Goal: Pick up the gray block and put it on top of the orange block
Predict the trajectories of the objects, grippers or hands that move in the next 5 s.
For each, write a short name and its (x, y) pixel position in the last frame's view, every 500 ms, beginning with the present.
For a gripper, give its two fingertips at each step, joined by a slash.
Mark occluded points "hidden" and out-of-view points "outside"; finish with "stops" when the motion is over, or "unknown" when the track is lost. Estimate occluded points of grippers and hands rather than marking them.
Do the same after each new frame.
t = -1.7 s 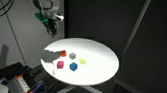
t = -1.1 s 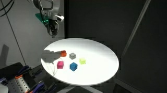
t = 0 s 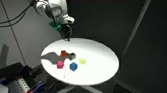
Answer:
gripper: (69, 41)/(64, 38) (72, 44)/(68, 40) (74, 46)/(69, 42) (75, 49)/(71, 46) (75, 52)/(71, 48) (75, 52)/(71, 48) (75, 53)/(71, 50) (75, 56)/(71, 53) (74, 57)/(70, 54) (74, 58)/(71, 55) (74, 58)/(72, 56)

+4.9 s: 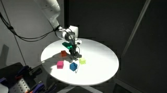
gray block: (73, 56) (72, 53) (70, 51) (66, 51) (63, 50) stops
gripper: (74, 58)/(72, 56) (73, 55)/(71, 54) (71, 53)/(68, 51) (67, 52)/(64, 50) (64, 51)/(60, 50) (63, 51)/(60, 50) (64, 50)/(61, 49) (66, 50)/(61, 49) (68, 50)/(62, 48) (69, 47)/(62, 45) (67, 46)/(61, 44)

